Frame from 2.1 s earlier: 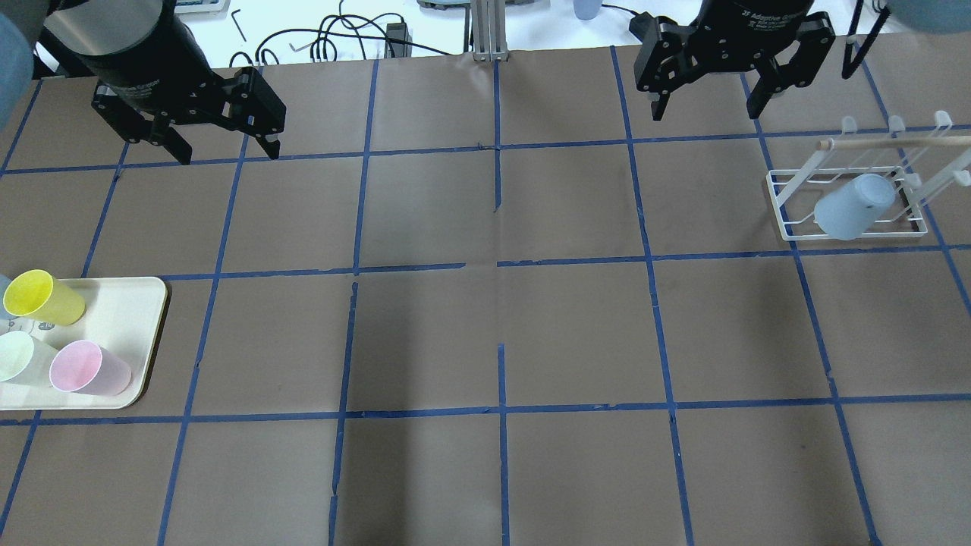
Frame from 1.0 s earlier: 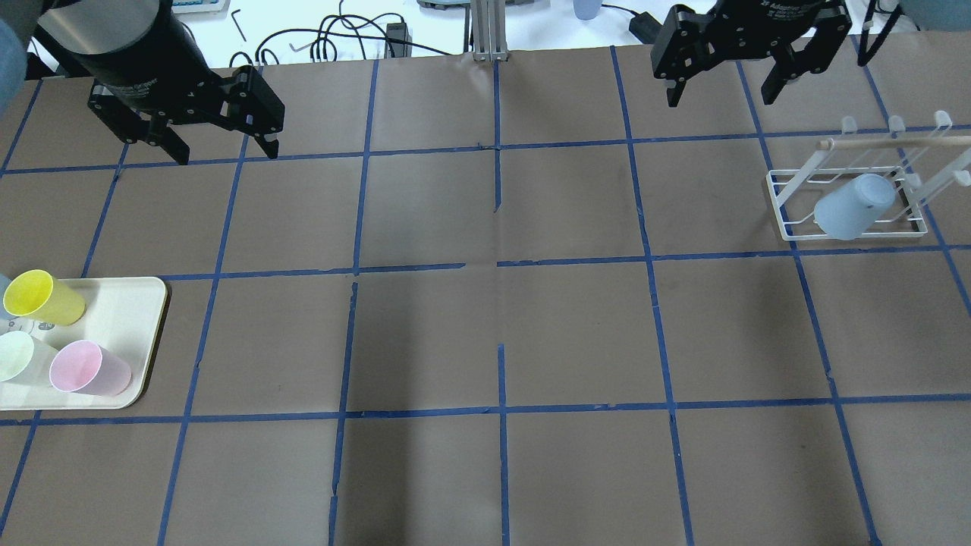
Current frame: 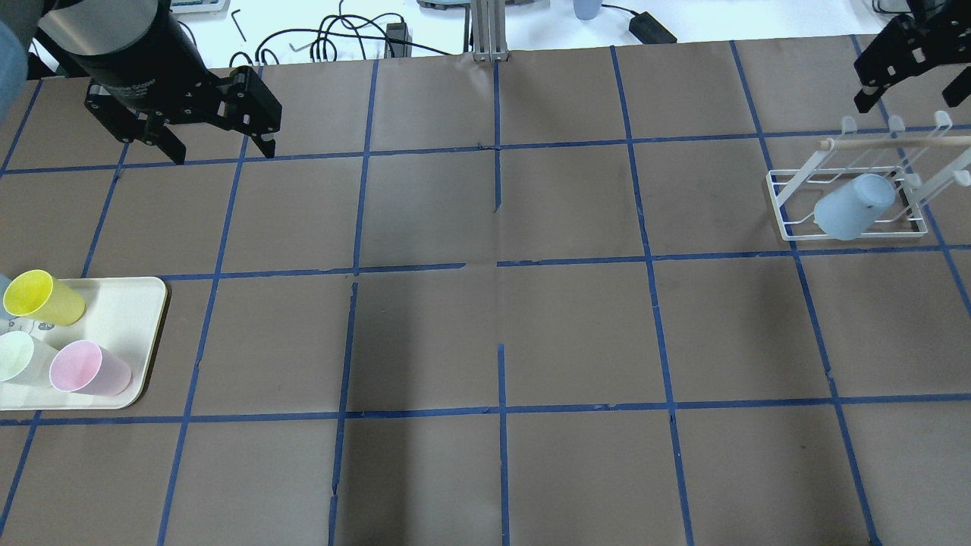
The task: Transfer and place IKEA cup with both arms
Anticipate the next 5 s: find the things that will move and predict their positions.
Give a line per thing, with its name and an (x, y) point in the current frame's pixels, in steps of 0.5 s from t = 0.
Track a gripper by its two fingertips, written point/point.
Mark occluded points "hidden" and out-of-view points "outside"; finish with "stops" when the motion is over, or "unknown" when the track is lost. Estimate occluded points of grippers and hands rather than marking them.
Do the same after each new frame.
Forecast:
light blue cup: (854, 206) (854, 206) (854, 206) (854, 206) (854, 206) (854, 206) (854, 206) (854, 209) (854, 208) (864, 201) (884, 188)
robot's right gripper: (863, 106)/(944, 102) (871, 141)/(940, 136) (844, 167)/(906, 163) (840, 174)/(899, 170) (836, 190)/(895, 185) (832, 195)/(890, 190) (831, 199)/(887, 194) (833, 200)/(886, 196) (837, 199)/(880, 196) (841, 192)/(885, 189) (861, 178)/(908, 174)

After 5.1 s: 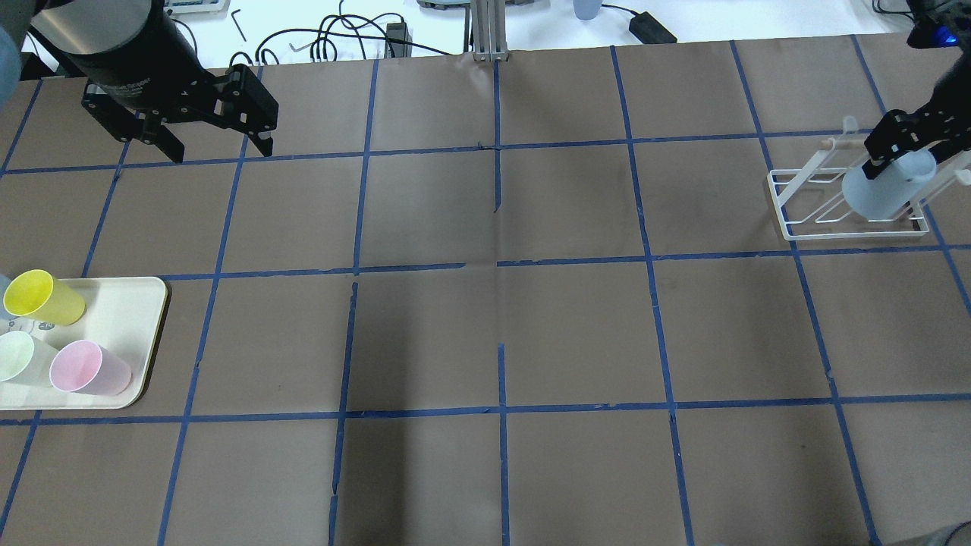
light blue cup: (888, 185) (875, 170) (791, 160) (684, 126) (610, 104) (538, 82) (476, 68) (462, 78) stops
robot's left gripper: (185, 153)/(266, 147) (185, 152)/(267, 146) (204, 157)/(283, 148) (240, 167)/(306, 137) (321, 178)/(361, 126) (384, 142)/(398, 66) (425, 134)/(430, 51) (437, 143)/(442, 61) (438, 144)/(441, 62) (442, 141)/(437, 58) (446, 140)/(438, 60)
robot's right gripper: (868, 173)/(916, 169) (864, 155)/(911, 159) (779, 136)/(813, 161) (681, 89)/(702, 138) (590, 19)/(602, 91) (515, 9)/(527, 88) (485, 21)/(499, 100) (468, 30)/(484, 108) stops

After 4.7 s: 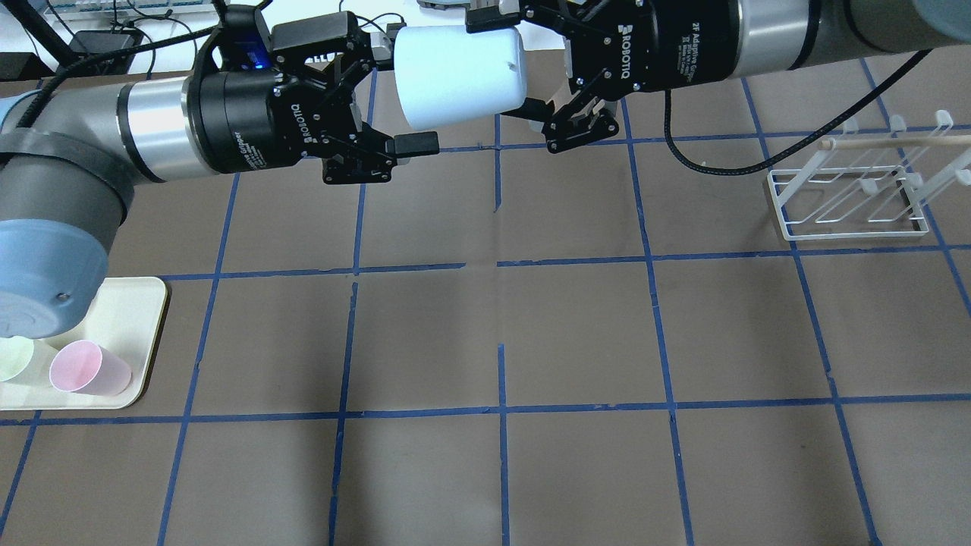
light blue cup: (460, 76) (460, 75) (460, 74) (459, 73) (456, 68) (453, 63) (442, 57) (424, 106) (356, 159) (262, 210) (161, 254)
robot's left gripper: (444, 136)/(435, 53) (449, 146)/(441, 72) (455, 140)/(449, 79) (459, 128)/(456, 83) (461, 114)/(459, 90) (460, 99)/(459, 93) (448, 89)/(448, 85) (422, 135)/(423, 132) (343, 187)/(345, 185) (241, 224)/(244, 223) (136, 262)/(139, 261)
robot's right gripper: (467, 27)/(483, 106) (467, 26)/(483, 105) (467, 25)/(483, 105) (467, 25)/(483, 105) (467, 26)/(483, 105) (471, 14)/(490, 110) outside/(510, 82) outside/(568, 87) (590, 93)/(641, 152) (659, 146)/(732, 173) (652, 151)/(732, 163)

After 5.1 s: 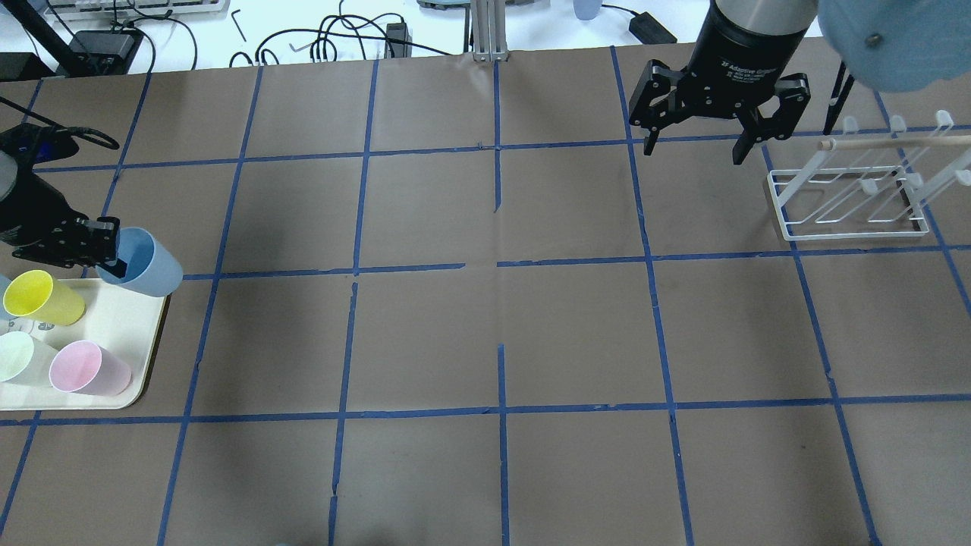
light blue cup: (141, 262) (98, 279) (97, 283) (102, 291) (107, 299) (109, 302) (102, 305) (108, 302) (115, 306) stops
robot's left gripper: (120, 268)/(122, 267) (73, 284)/(75, 283) (77, 284)/(79, 284) (79, 295)/(81, 294) (86, 301)/(88, 301) (89, 305)/(94, 305) (81, 307)/(104, 305) (85, 306)/(101, 304) (86, 306)/(101, 305) (77, 304)/(104, 302) (53, 284)/(86, 282)
robot's right gripper: (651, 149)/(732, 159) (653, 133)/(734, 142) (652, 121)/(732, 130) stops

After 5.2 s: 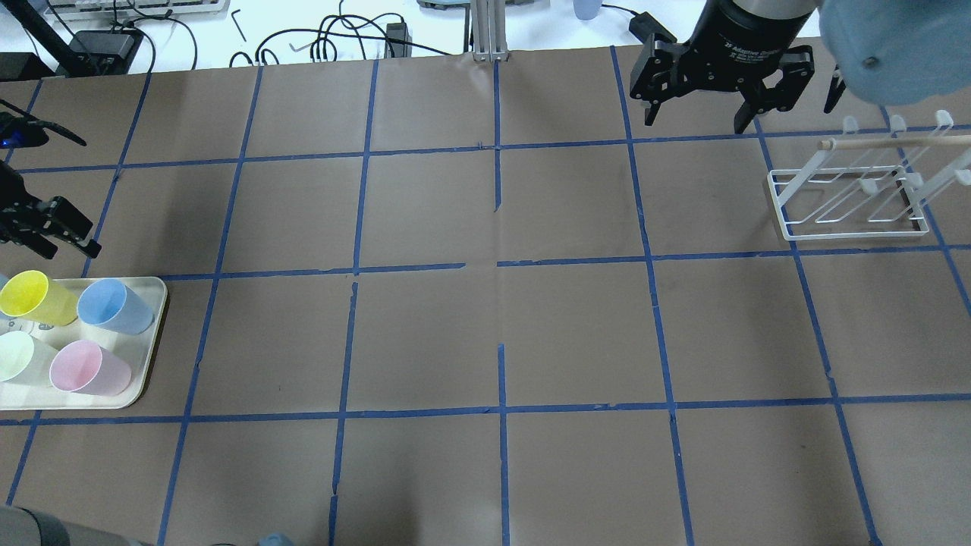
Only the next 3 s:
robot's left gripper: (55, 252)/(93, 251) (128, 190)/(188, 184) (201, 178)/(278, 170) (193, 174)/(273, 166) (182, 164)/(263, 160) stops
robot's right gripper: (652, 118)/(733, 127) (653, 118)/(734, 126) (653, 118)/(734, 127) (654, 125)/(735, 133) (655, 138)/(737, 143) stops

